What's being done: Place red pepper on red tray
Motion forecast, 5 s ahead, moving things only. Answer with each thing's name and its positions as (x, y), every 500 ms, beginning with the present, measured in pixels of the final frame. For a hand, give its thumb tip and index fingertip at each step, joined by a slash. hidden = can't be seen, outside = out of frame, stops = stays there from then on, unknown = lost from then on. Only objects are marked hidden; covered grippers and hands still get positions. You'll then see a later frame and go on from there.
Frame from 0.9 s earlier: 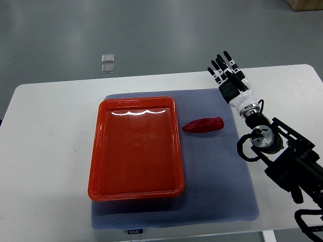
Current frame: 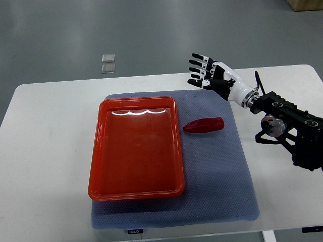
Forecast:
red pepper: (204, 125) (204, 125) (204, 125) (205, 127) (207, 116) (195, 114) (173, 124) (151, 133) (135, 134) (140, 138) (140, 138)
black and white robot hand: (188, 82)/(192, 55) (198, 118)/(186, 90) (206, 140)/(186, 113) (210, 137)/(195, 119) (212, 124)/(200, 110) (199, 122)/(187, 109) (177, 131)/(165, 119) (155, 140)/(142, 129) (140, 138)/(117, 109) (144, 72)/(147, 38) (238, 70)/(224, 47)

